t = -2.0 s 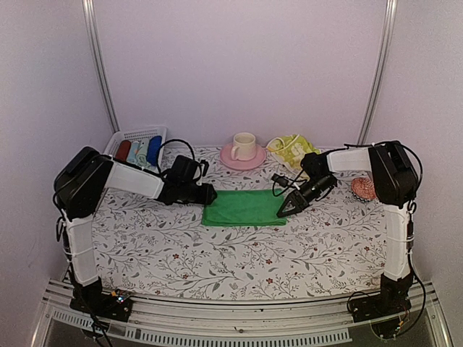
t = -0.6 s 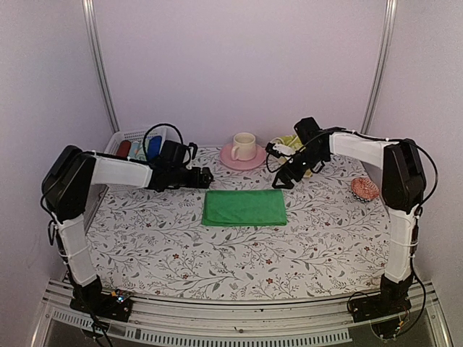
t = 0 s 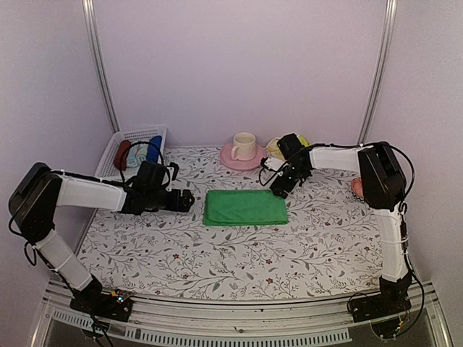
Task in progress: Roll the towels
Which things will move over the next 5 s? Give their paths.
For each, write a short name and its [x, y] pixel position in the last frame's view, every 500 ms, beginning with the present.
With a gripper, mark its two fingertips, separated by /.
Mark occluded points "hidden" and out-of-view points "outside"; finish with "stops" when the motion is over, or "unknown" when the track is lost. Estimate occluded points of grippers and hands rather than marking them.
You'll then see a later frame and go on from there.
green towel: [245, 207] [259, 212] [266, 218] [266, 218] [270, 209] [277, 198] [278, 197] [278, 197] [278, 197] [278, 197] [280, 203]
robot's left gripper: [170, 198]/[193, 200] [169, 195]/[192, 198] [167, 197]/[190, 201] [168, 202]/[191, 206] [167, 203]/[189, 210] [171, 187]/[195, 199] [197, 179]/[214, 206] [241, 190]/[243, 220] [244, 200]/[244, 229] [243, 205]/[242, 234] [250, 213]/[248, 240]
robot's right gripper: [276, 194]/[289, 175] [295, 213]/[305, 192] [276, 188]/[287, 164] [258, 189]/[269, 168] [270, 182]/[283, 163] [291, 168]/[306, 151] [301, 180]/[311, 154] [302, 223]/[301, 200] [296, 230]/[294, 213] [291, 222]/[291, 218] [292, 231]/[292, 230]

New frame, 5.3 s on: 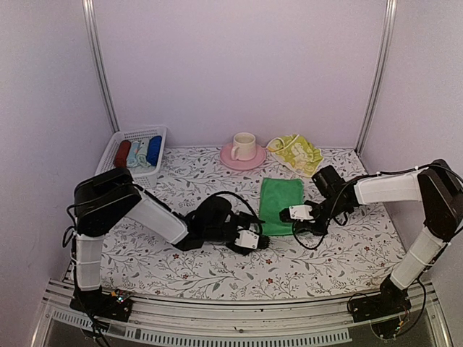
green towel: [281, 207] [282, 210] [283, 210] [283, 212] [282, 215] stops
robot's left gripper: [264, 223]/[259, 245] [267, 225]/[265, 239] [268, 232]/[267, 237] [267, 238]/[267, 239] [270, 240]/[270, 241] [267, 242]/[267, 243] [266, 242]/[266, 244] [266, 238]/[265, 242] [262, 222]/[263, 238] [270, 224]/[269, 241] [272, 235]/[272, 239]
robot's right gripper: [295, 232]/[295, 231] [298, 234]/[297, 233] [299, 233]/[299, 232] [304, 238]/[302, 223] [303, 246]/[300, 230] [305, 243]/[305, 240] [305, 240]/[305, 239] [304, 239]/[304, 237] stops

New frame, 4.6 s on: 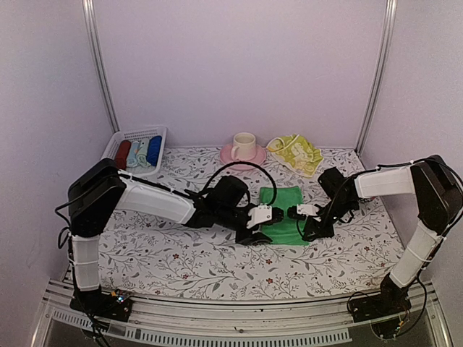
robot's left gripper: [271, 226]/[271, 242] [271, 236]/[272, 238] [270, 233]/[270, 235] [270, 232]/[270, 233] [269, 231]/[269, 233] [264, 222]/[266, 234] [250, 216]/[252, 237] [260, 229]/[257, 246] [269, 227]/[265, 240] [266, 236]/[266, 237] [266, 240]/[266, 241]
robot's right gripper: [305, 239]/[304, 235] [305, 239]/[305, 234] [306, 233]/[306, 223] [304, 228]/[304, 227] [300, 234]/[300, 234] [298, 234]/[298, 233] [297, 233]/[297, 233] [298, 234]/[298, 232] [298, 234]/[298, 232] [298, 234]/[298, 232] [309, 243]/[306, 224]

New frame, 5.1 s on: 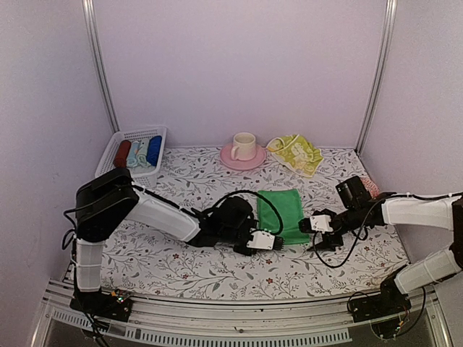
robot's left gripper: [267, 239]/[267, 240] [264, 238]/[264, 239] [263, 238]/[263, 239] [262, 241]/[262, 242] [259, 244]/[259, 245] [258, 242]/[258, 244] [250, 233]/[250, 245] [253, 228]/[251, 244] [260, 235]/[257, 250] [262, 236]/[259, 248] [261, 241]/[261, 243]
robot's right gripper: [308, 250]/[304, 228] [299, 245]/[296, 224] [298, 247]/[296, 232] [295, 240]/[295, 239] [293, 243]/[293, 242] [295, 241]/[295, 240] [296, 244]/[296, 243] [297, 242]/[297, 241] stops

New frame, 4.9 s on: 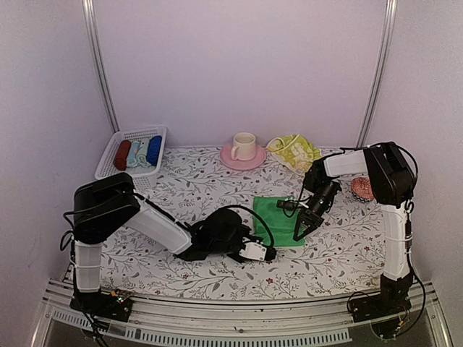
robot's left gripper: [261, 241]/[261, 243] [261, 245]/[261, 247] [261, 240]/[261, 241] [259, 239]/[259, 241] [260, 240]/[260, 241] [260, 240]/[260, 242] [259, 240]/[259, 242] [258, 237]/[257, 245] [247, 227]/[247, 240] [258, 229]/[257, 244] [262, 232]/[260, 247]
robot's right gripper: [296, 239]/[295, 239] [300, 232]/[298, 225] [306, 242]/[301, 223] [293, 243]/[289, 224] [293, 244]/[289, 227] [294, 247]/[290, 231] [291, 246]/[288, 235] [288, 241]/[287, 237] stops

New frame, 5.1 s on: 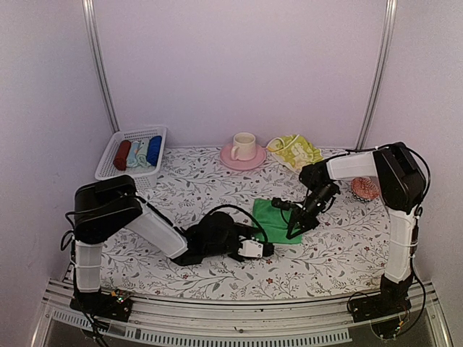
robot's left gripper: [262, 231]/[261, 246] [264, 231]/[263, 246] [265, 235]/[265, 237] [266, 236]/[266, 239] [266, 233]/[266, 236] [265, 231]/[265, 234] [265, 230]/[265, 234] [264, 229]/[265, 233] [262, 226]/[263, 236] [248, 213]/[251, 226] [245, 205]/[250, 220]
robot's right gripper: [289, 238]/[288, 237] [289, 237]/[289, 236] [290, 237]/[289, 236] [297, 233]/[294, 225] [305, 242]/[301, 220] [288, 238]/[285, 217] [287, 244]/[284, 226] [286, 240]/[284, 228] [283, 236]/[282, 230] [283, 234]/[283, 229] [284, 231]/[283, 226]

